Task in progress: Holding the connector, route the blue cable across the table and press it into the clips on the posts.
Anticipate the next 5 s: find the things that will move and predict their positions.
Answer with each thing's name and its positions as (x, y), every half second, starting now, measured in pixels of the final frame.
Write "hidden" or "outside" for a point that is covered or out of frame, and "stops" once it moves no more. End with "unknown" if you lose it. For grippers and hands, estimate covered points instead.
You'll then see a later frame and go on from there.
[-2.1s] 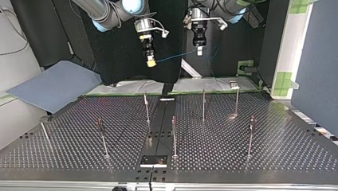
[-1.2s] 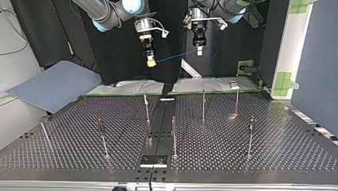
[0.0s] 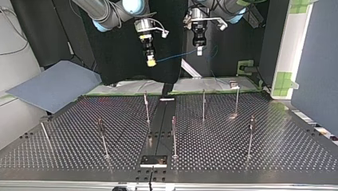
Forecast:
yellow connector: (152, 63) (153, 59) (153, 59) (154, 60) (160, 63) (166, 68) (171, 73) (177, 79) (187, 85) (194, 95) (202, 105)
blue cable: (193, 52) (194, 51) (194, 48) (195, 46) (197, 52) (203, 60) (211, 64) (219, 71) (228, 81) (236, 92) (242, 101)
robot's left gripper: (199, 54) (199, 54) (202, 47) (202, 46) (202, 55) (212, 66) (226, 67) (241, 72) (251, 88) (258, 99) (271, 110)
robot's right gripper: (152, 63) (153, 58) (153, 58) (153, 58) (161, 62) (166, 67) (170, 72) (178, 79) (187, 82) (195, 92) (201, 103)

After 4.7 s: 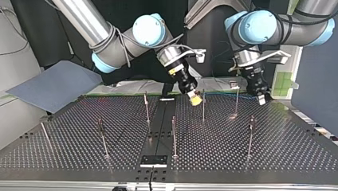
yellow connector: (196, 100) (205, 108) (206, 115) (203, 119) (200, 123) (198, 125) (196, 126) (193, 126) (192, 127) stops
blue cable: (239, 96) (244, 104) (246, 115) (245, 118) (245, 121) (244, 122) (243, 122) (242, 121) stops
robot's left gripper: (262, 103) (270, 115) (277, 124) (278, 132) (278, 140) (277, 143) (276, 138) (265, 126) (262, 116) (263, 109) (250, 111)
robot's right gripper: (196, 98) (205, 106) (207, 113) (206, 115) (202, 121) (198, 123) (196, 123) (193, 122) (192, 125) stops

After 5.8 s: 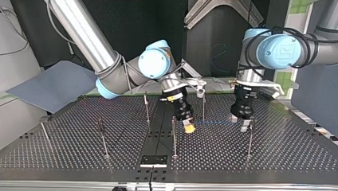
yellow connector: (190, 128) (190, 128) (190, 128) (191, 126) (191, 120) (190, 117) (187, 111) (183, 107) stops
blue cable: (240, 121) (240, 122) (240, 122) (240, 118) (239, 113) (238, 113) (236, 112) stops
robot's left gripper: (239, 126) (237, 136) (239, 134) (240, 128) (240, 121) stops
robot's right gripper: (190, 125) (190, 125) (190, 125) (191, 124) (191, 117) (190, 114) (187, 110) (184, 104) (182, 102) stops

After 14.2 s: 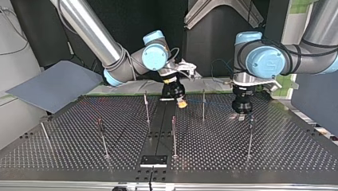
blue cable: (234, 109) (234, 104) (234, 99) (234, 96) stops
robot's left gripper: (242, 119) (243, 113) (245, 105) (246, 102) stops

